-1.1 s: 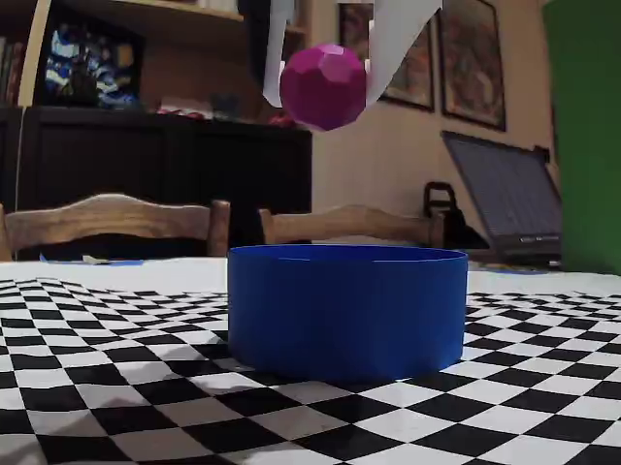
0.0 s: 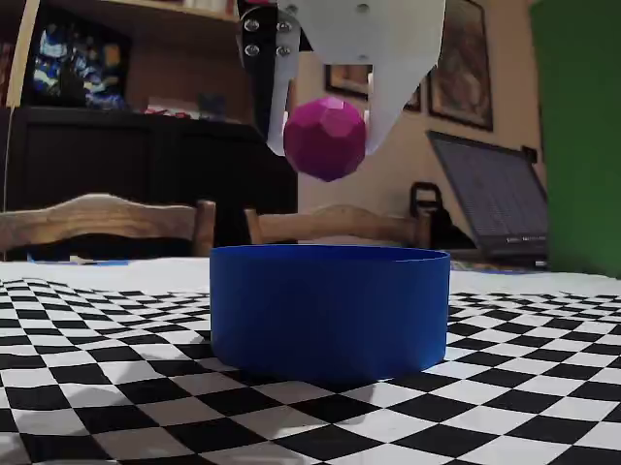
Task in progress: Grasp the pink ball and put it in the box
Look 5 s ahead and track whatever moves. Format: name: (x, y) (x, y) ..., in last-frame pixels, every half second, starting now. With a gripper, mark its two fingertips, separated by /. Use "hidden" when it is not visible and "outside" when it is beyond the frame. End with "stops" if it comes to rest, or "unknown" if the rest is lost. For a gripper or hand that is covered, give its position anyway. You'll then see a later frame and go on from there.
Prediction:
pink faceted ball: (324, 139) (325, 157) (326, 174) (326, 183) (326, 191) (326, 198) (326, 198) (324, 236) (322, 274) hidden hidden
white robot gripper: (278, 151)/(370, 150) (280, 168)/(370, 168) (281, 184)/(370, 184) (281, 192)/(370, 192) (281, 200)/(370, 200) (281, 206)/(370, 206) (280, 206)/(369, 207) (259, 196)/(367, 199) (237, 185)/(365, 190) (239, 97)/(359, 120) (250, 14)/(354, 52)

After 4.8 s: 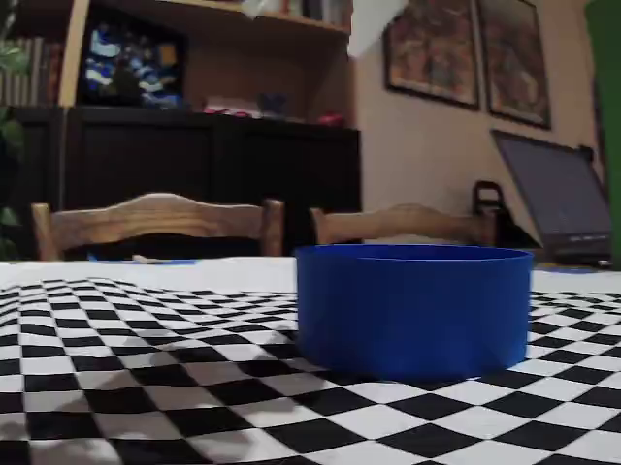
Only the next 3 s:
white robot gripper: (250, 14)/(354, 52) outside outside (353, 160)/(355, 181) (354, 180)/(356, 202) (356, 212)/(358, 235) (359, 245)/(361, 269)

